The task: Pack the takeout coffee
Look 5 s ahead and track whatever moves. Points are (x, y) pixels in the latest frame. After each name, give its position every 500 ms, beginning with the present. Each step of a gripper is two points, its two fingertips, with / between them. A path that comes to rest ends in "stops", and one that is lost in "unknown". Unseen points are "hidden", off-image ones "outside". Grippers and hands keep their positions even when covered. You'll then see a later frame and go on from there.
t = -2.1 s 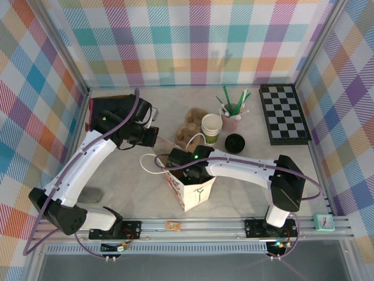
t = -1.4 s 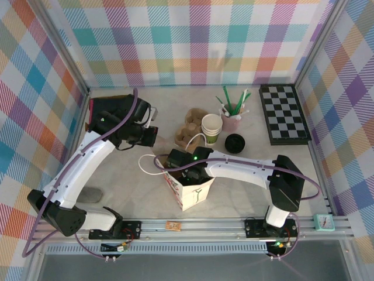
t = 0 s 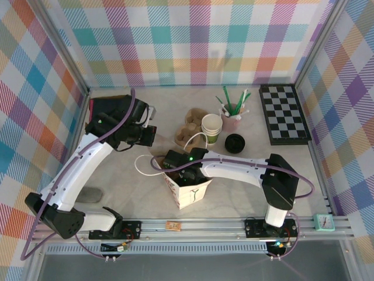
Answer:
robot's right gripper: (181, 195)/(197, 187) (181, 195)/(197, 187) (181, 195)/(197, 187) (181, 195)/(197, 186) (181, 194)/(196, 186) (182, 194)/(197, 185) (185, 191)/(201, 182) (181, 189)/(197, 180) (180, 187)/(196, 178) (183, 190)/(199, 181) (183, 193)/(198, 184)

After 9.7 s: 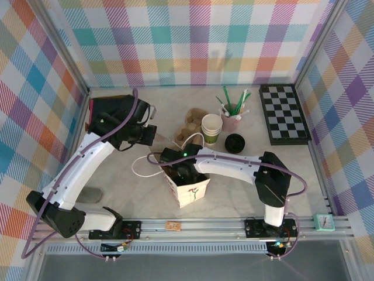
robot's left gripper: (149, 135)/(149, 135) (148, 134)/(148, 134) (147, 134)/(148, 134) (147, 134)/(148, 134) (147, 134)/(148, 134) (146, 132)/(147, 132) (145, 131)/(147, 132) (144, 130)/(148, 131) (145, 130)/(149, 130) (144, 131)/(151, 132) (141, 129)/(154, 132)
robot's right gripper: (182, 194)/(197, 186) (180, 193)/(195, 185) (180, 193)/(196, 185) (180, 193)/(195, 185) (180, 193)/(195, 185) (178, 191)/(193, 183) (177, 191)/(193, 183) (174, 189)/(193, 179) (174, 189)/(193, 179) (180, 189)/(199, 178) (180, 187)/(199, 176)

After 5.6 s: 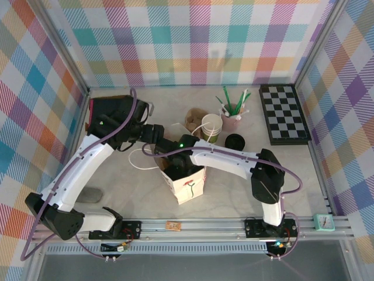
robot's left gripper: (139, 129)/(158, 132) (138, 125)/(159, 128) (137, 117)/(161, 120) (128, 108)/(153, 108) (121, 107)/(142, 103) (126, 117)/(145, 112) (128, 118)/(145, 114) (128, 120)/(145, 116) stops
robot's right gripper: (174, 181)/(194, 171) (174, 178)/(194, 166) (175, 172)/(195, 159) (170, 152)/(193, 139) (215, 112)/(241, 106) (234, 107)/(253, 107) (231, 111)/(247, 112) (230, 111)/(245, 112) (230, 110)/(243, 111) (236, 110)/(242, 110) (240, 111)/(240, 111)

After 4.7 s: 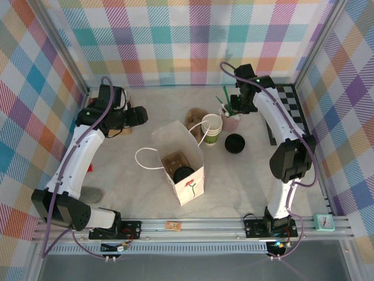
brown paper-wrapped straw: (239, 109) (240, 108) (221, 113) (202, 119) (188, 134) (190, 153) (194, 165) (195, 170) stops
robot's left gripper: (127, 120)/(143, 116) (126, 120)/(142, 116) (125, 119)/(141, 115) (115, 116)/(130, 110) (114, 116)/(127, 111) (115, 114)/(128, 109) (119, 112)/(131, 107) (121, 112)/(131, 110) (123, 114)/(131, 112) (124, 114)/(131, 113) (128, 113)/(128, 113)
robot's right gripper: (238, 111)/(240, 111) (240, 107)/(241, 107) (245, 93)/(247, 93) (237, 99)/(238, 99) (201, 125)/(202, 124) (175, 139)/(188, 127) (198, 113)/(222, 97) (220, 116)/(244, 109) stops

